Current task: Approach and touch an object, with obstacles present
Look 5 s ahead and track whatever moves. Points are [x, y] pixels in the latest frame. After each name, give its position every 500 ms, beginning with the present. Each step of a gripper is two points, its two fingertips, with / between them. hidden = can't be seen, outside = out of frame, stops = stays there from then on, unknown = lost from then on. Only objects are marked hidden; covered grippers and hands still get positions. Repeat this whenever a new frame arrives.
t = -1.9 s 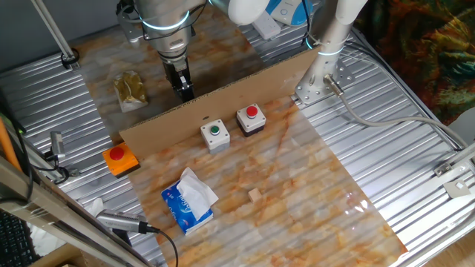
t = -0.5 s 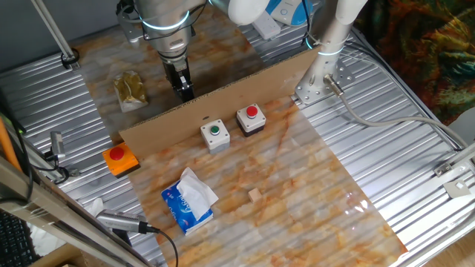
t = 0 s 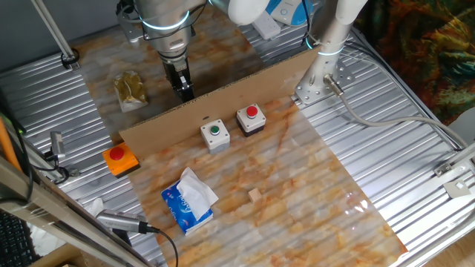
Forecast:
gripper: [188, 108]/[174, 83] [188, 108]/[174, 83] [188, 108]/[174, 84] [186, 103]/[178, 91] [182, 97]/[182, 96] [182, 96]/[182, 96] [184, 94]/[184, 94] [188, 91]/[188, 91] [193, 88]/[193, 88] [195, 85]/[195, 85] [193, 80]/[193, 80]

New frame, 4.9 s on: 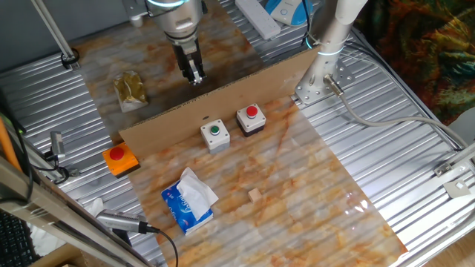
gripper: [193, 81]/[193, 81] [190, 81]/[190, 81] [186, 84]/[186, 84] [184, 91]/[184, 91] [183, 101]/[183, 101] [184, 110]/[184, 110] [184, 115]/[184, 115] [184, 120]/[184, 120] [185, 126]/[185, 126] stops

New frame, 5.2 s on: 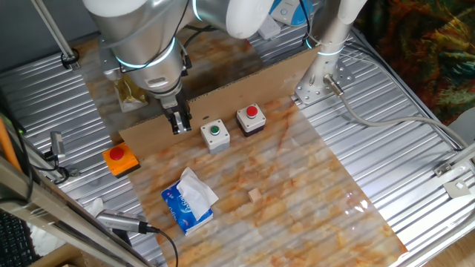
gripper: [185, 126]/[185, 126] [185, 127]/[185, 127] [184, 127]/[184, 127] [185, 127]/[185, 127] [184, 127]/[184, 127] [184, 127]/[184, 127] [184, 127]/[184, 127] [184, 127]/[184, 127] [182, 126]/[182, 126] [183, 118]/[183, 118] [183, 116]/[183, 116]

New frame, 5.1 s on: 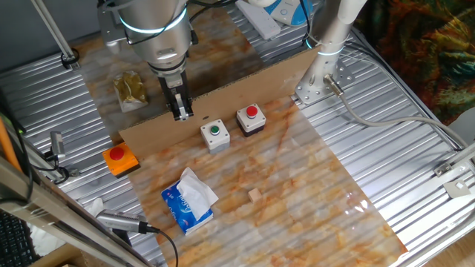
gripper: [182, 116]/[182, 116] [183, 116]/[183, 116] [183, 116]/[183, 116] [182, 116]/[182, 116] [183, 116]/[183, 116] [183, 116]/[183, 116] [183, 116]/[183, 116] [182, 117]/[182, 117] [182, 116]/[182, 116] [180, 130]/[180, 130] [180, 146]/[180, 146]

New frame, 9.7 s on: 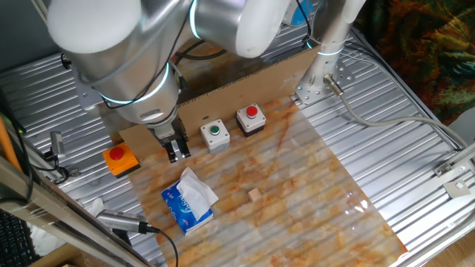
gripper: [181, 147]/[181, 147] [181, 145]/[181, 145] [185, 144]/[185, 144] [186, 145]/[186, 145] [186, 148]/[186, 148] [185, 156]/[185, 156] [187, 164]/[187, 164] [189, 165]/[189, 165] [190, 170]/[190, 170] stops

